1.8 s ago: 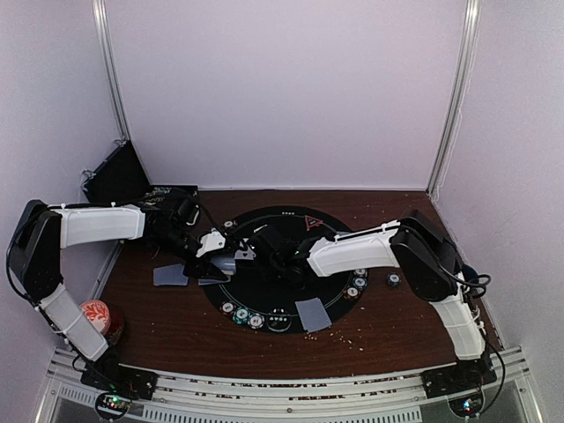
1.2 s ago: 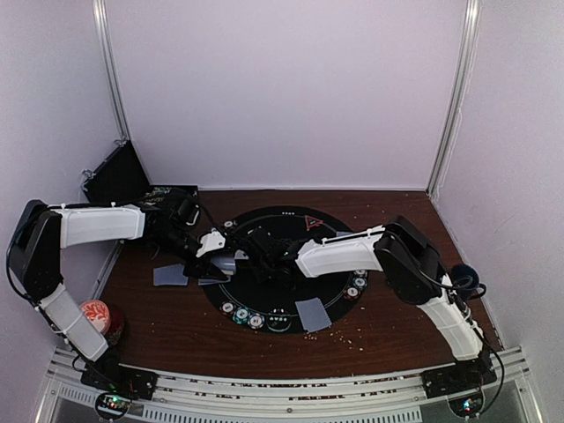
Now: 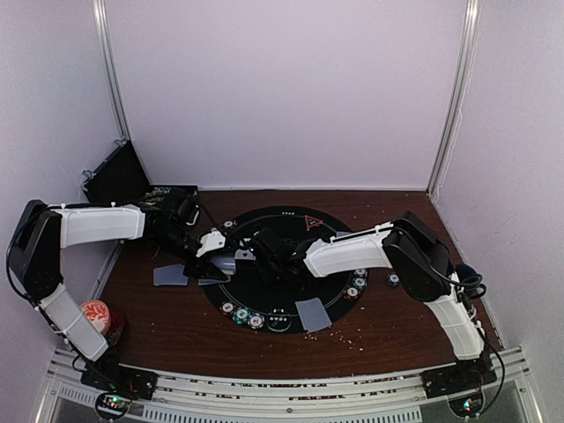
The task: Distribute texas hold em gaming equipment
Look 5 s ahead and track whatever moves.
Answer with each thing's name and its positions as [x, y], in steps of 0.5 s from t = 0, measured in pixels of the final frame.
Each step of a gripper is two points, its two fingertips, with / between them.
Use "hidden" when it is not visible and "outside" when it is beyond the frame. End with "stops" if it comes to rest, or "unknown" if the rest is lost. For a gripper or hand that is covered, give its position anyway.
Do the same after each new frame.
black-suit playing card: hidden hidden hidden hidden hidden [224, 263] [225, 263] [227, 264] [230, 265] [238, 267] [289, 239]
right gripper: [263, 258]/[264, 263] [260, 256]/[263, 262] [258, 255]/[263, 263] [261, 254]/[266, 268] [249, 258]/[253, 272] [230, 260]/[235, 272] [226, 260]/[231, 269] [232, 261]/[235, 267] [238, 263]/[239, 267] [249, 263]/[250, 266] [297, 241]/[297, 245]

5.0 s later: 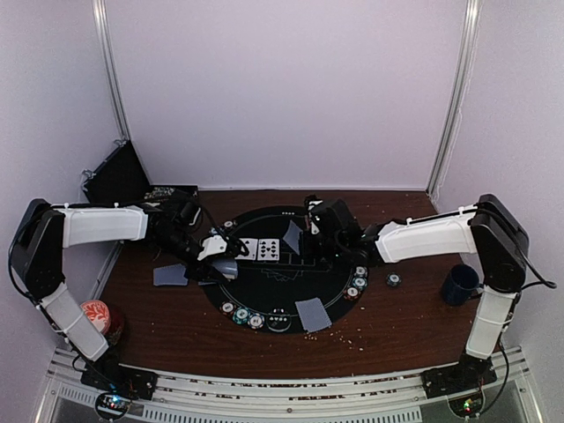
black-suit playing card: [293, 237] hidden hidden hidden hidden hidden hidden [287, 252] hidden [287, 252] [287, 252]
right gripper: [300, 239]/[300, 243] [288, 249]/[289, 253] [278, 257]/[280, 261] [276, 260]/[278, 263] [276, 260]/[278, 263] [275, 259]/[278, 264] [274, 258]/[279, 267] [272, 248]/[277, 263] [253, 255]/[264, 269] [263, 232]/[266, 249] [282, 223]/[284, 239]

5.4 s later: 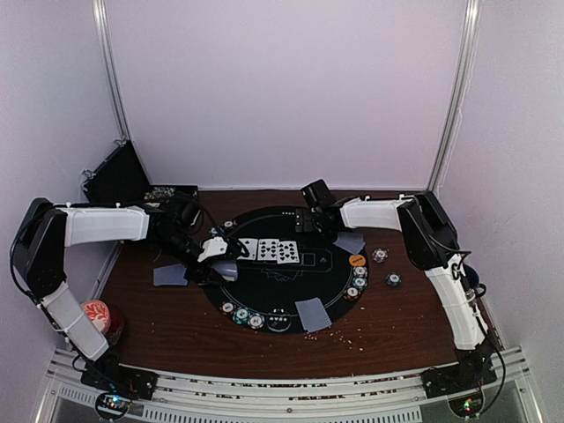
deck of blue-backed cards: [223, 270] [223, 270] [223, 270] [223, 270] [222, 269] [212, 262] [202, 254] stops
left gripper: [227, 283]/[226, 264] [227, 283]/[226, 264] [227, 284]/[226, 264] [227, 284]/[226, 264] [226, 283]/[225, 264] [217, 276]/[216, 257] [207, 269]/[207, 250] stops
right gripper: [297, 216]/[298, 231] [298, 218]/[299, 231] [300, 221]/[301, 230] [300, 225]/[301, 232] [295, 231]/[296, 238] [282, 236]/[285, 243] [255, 234]/[260, 242] [234, 238]/[238, 244] [229, 249]/[234, 255] [225, 253]/[230, 259] [222, 255]/[228, 261]

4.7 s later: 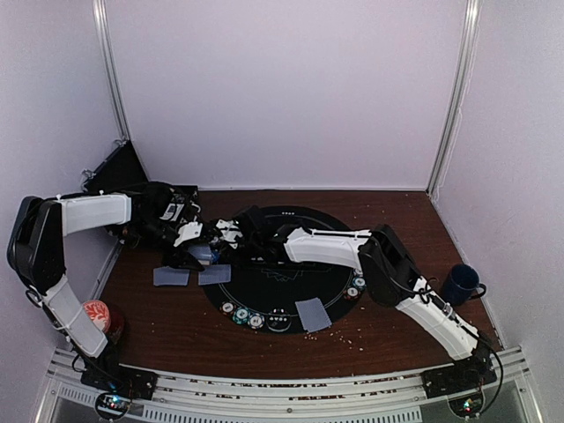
deck of blue-backed cards: [199, 253] [200, 253] [200, 253] [200, 253] [200, 253] [202, 254] [212, 259] [219, 263] stops
left gripper: [204, 269]/[204, 249] [204, 269]/[204, 249] [204, 269]/[204, 249] [204, 269]/[204, 249] [205, 269]/[205, 249] [207, 270]/[207, 249] [217, 274]/[216, 254] [225, 279]/[223, 259] stops
right gripper: [223, 255]/[228, 261] [222, 256]/[227, 262] [220, 256]/[227, 263] [220, 256]/[228, 265] [221, 251]/[230, 263] [224, 235]/[236, 249] [231, 240]/[238, 256] [235, 245]/[238, 264] [223, 253]/[231, 269] [220, 257]/[228, 271] [217, 259]/[225, 271]

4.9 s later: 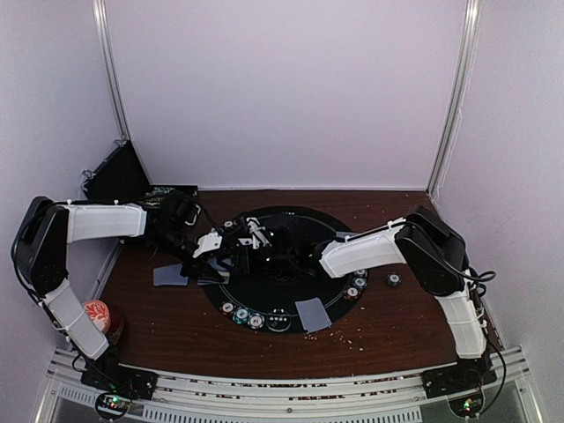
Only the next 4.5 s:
blue-backed playing card: hidden hidden [221, 264] [225, 264] [227, 266] [234, 265] [259, 255] [293, 238] [304, 240] [310, 245]
right gripper: [217, 259]/[225, 271] [218, 260]/[225, 270] [224, 260]/[227, 266] [230, 260]/[232, 264] [233, 259]/[235, 264] [242, 258]/[243, 262] [268, 250]/[269, 254] [303, 239]/[304, 243] [312, 244]/[312, 247] [314, 251]/[315, 256]

